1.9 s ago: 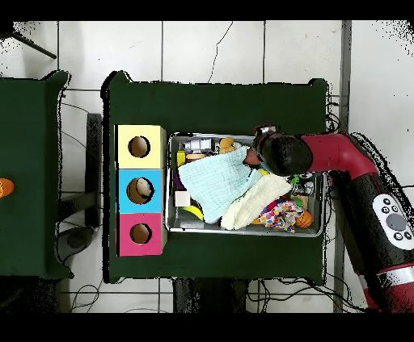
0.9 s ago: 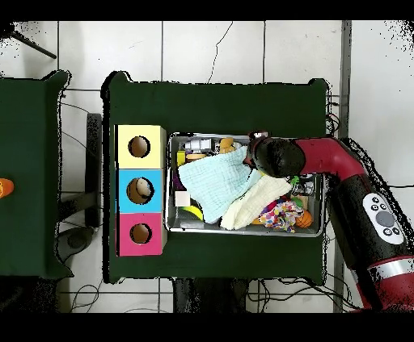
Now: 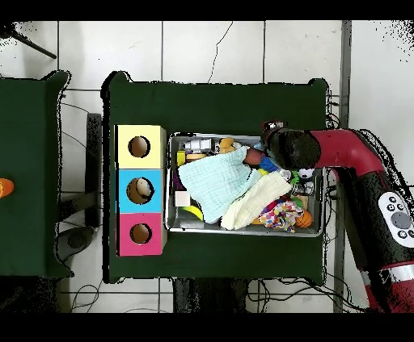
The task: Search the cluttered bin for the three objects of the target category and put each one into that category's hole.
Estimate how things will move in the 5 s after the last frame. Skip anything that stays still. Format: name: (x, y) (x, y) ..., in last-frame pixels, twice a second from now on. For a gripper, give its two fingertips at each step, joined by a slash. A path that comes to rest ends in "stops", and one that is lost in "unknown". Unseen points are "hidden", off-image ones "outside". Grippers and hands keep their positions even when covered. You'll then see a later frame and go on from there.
gripper: (267, 142)/(267, 129) (265, 144)/(264, 131) (259, 147)/(259, 135) (259, 147)/(259, 135) (260, 137)/(260, 136) (260, 137)/(260, 137) (262, 139)/(262, 139) (267, 144)/(267, 134) (273, 150)/(272, 137) (272, 153)/(272, 141) (275, 167)/(277, 155)

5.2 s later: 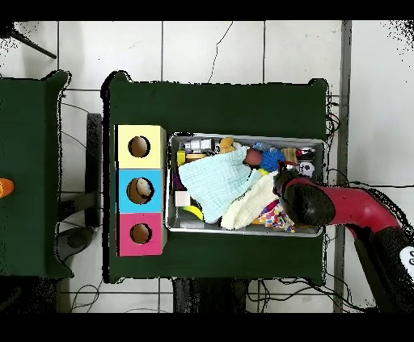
gripper: (277, 174)/(280, 162) (276, 180)/(280, 169) (274, 180)/(279, 168) (272, 175)/(276, 162) (259, 165)/(261, 152) (253, 163)/(255, 149) (262, 154)/(265, 141) (267, 149)/(271, 136) (265, 150)/(268, 138) (261, 155)/(263, 143) (262, 158)/(265, 145)

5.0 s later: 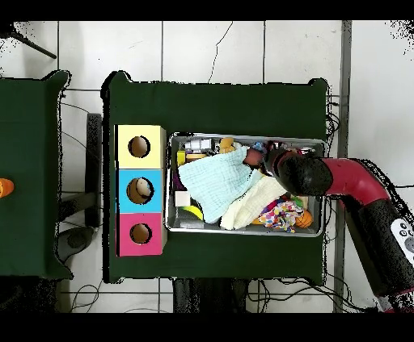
gripper: (262, 158)/(265, 145) (272, 155)/(276, 143) (277, 152)/(281, 141) (277, 153)/(281, 141) (277, 153)/(281, 141) (278, 157)/(282, 145) (281, 170)/(284, 158) (281, 175)/(283, 163) (268, 182)/(270, 171) (275, 181)/(277, 169) (298, 176)/(301, 163)

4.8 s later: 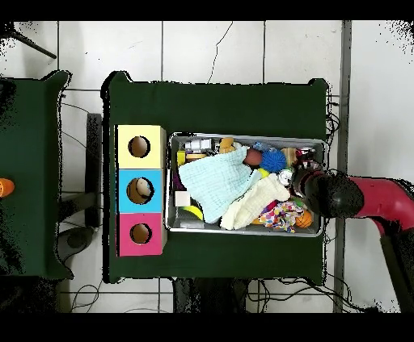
gripper: (292, 178)/(295, 165) (293, 175)/(296, 162) (276, 173)/(279, 160) (274, 173)/(276, 161) (274, 170)/(276, 157) (268, 161)/(270, 148) (266, 157)/(268, 144) (269, 152)/(271, 140) (268, 154)/(270, 142) (265, 158)/(267, 146) (266, 159)/(268, 148)

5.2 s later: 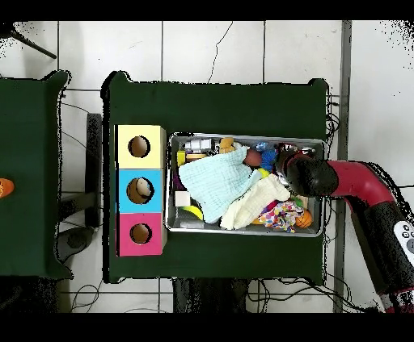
blue spiky ball: (273, 160) (275, 160) (271, 160) (268, 161) (267, 161) (267, 165) (239, 196) (222, 202) (224, 201) (233, 196) (235, 197)
gripper: (273, 159)/(275, 147) (283, 158)/(286, 146) (276, 162)/(279, 151) (272, 164)/(273, 157) (271, 162)/(271, 162) (263, 173)/(263, 173) (234, 200)/(234, 200) (209, 206)/(209, 206) (209, 205)/(211, 200) (216, 204)/(220, 194) (217, 205)/(222, 195)

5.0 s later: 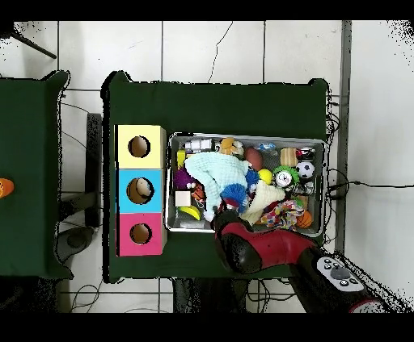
blue spiky ball: (234, 197) (243, 196) (251, 194) stops
gripper: (217, 205)/(222, 195) (213, 220)/(217, 210) (196, 273)/(201, 261) (217, 299)/(223, 286) (227, 279)/(232, 267) (225, 261)/(229, 249) (229, 260)/(234, 249) (226, 254)/(232, 243) (222, 246)/(229, 235) (236, 224)/(244, 214) (247, 212)/(255, 203)

